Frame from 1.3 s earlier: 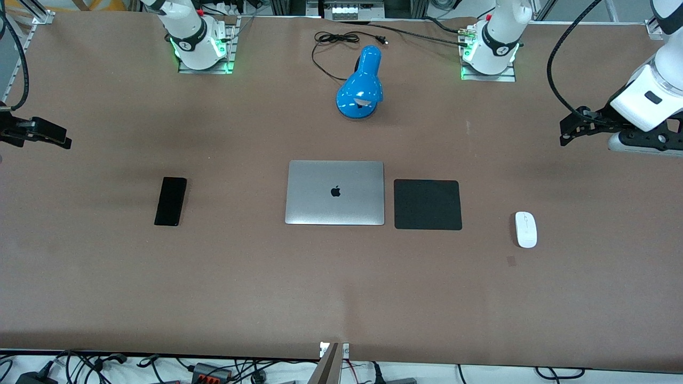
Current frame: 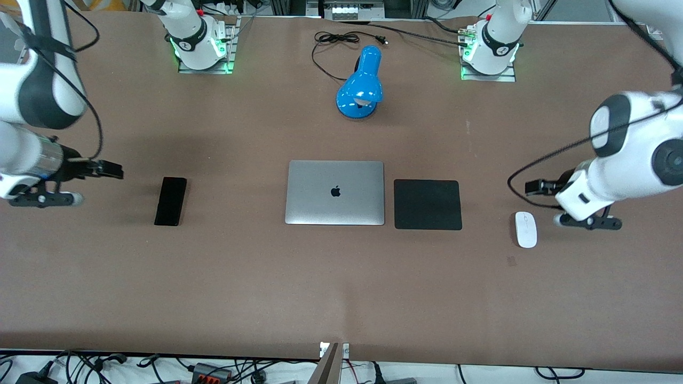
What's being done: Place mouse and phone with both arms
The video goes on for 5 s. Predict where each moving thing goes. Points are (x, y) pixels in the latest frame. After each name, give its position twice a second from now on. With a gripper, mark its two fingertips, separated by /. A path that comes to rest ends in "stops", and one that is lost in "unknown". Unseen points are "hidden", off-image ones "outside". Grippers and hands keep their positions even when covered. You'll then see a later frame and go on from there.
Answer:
black smartphone: (171, 202) (171, 202) (171, 202) (171, 202) (171, 202) (171, 202) (172, 202) (177, 204) (226, 196) (250, 193) (257, 193)
white computer mouse: (526, 229) (526, 229) (526, 229) (526, 229) (530, 232) (548, 226) (510, 213) (454, 211) (438, 210) stops
robot's left gripper: (528, 192)/(563, 194) (521, 229)/(551, 231) (513, 232)/(541, 233) (515, 232)/(533, 233) (518, 235)/(536, 236) (536, 229)/(558, 230) (504, 215)/(528, 218) (437, 206)/(459, 207) (427, 214)/(446, 215) (426, 211)/(444, 211) (421, 210)/(449, 211)
robot's right gripper: (86, 176)/(120, 175) (132, 195)/(161, 193) (147, 196)/(174, 195) (154, 196)/(180, 197) (155, 196)/(182, 197) (158, 197)/(184, 198) (161, 196)/(186, 197) (163, 200)/(185, 200) (213, 191)/(236, 189) (244, 187)/(265, 187) (247, 188)/(270, 188)

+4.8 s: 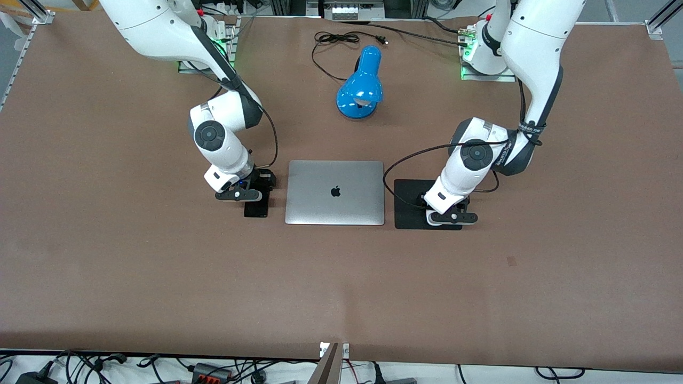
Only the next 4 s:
robot's left gripper: (423, 210)/(446, 210) (427, 215)/(456, 216) (496, 207)/(533, 212) (546, 179)/(592, 184) (561, 158)/(606, 162) (565, 141)/(609, 143) stops
robot's right gripper: (248, 188)/(269, 188) (227, 195)/(254, 196) (108, 181)/(145, 183) (14, 135)/(57, 139) (40, 138)/(82, 139) stops

